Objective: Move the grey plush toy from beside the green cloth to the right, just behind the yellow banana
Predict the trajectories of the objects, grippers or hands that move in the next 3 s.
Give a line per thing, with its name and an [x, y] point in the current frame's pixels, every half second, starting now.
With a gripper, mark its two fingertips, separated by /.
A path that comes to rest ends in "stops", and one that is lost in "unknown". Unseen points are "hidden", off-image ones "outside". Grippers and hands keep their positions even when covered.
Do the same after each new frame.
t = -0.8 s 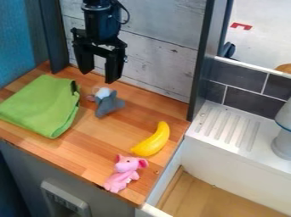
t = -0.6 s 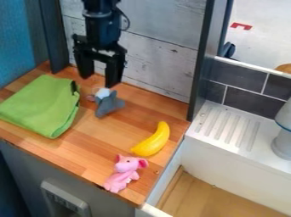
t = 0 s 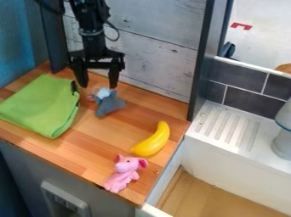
grey plush toy: [106, 102] [107, 102] [103, 97] [120, 91] [144, 88] [158, 102] [161, 108]
black robot gripper: [84, 87]/[113, 88] [89, 100]/[117, 97] [89, 95]/[113, 97] [108, 90]/[131, 93] [132, 90]/[155, 90] [147, 104]/[168, 103] [149, 109]/[172, 110]

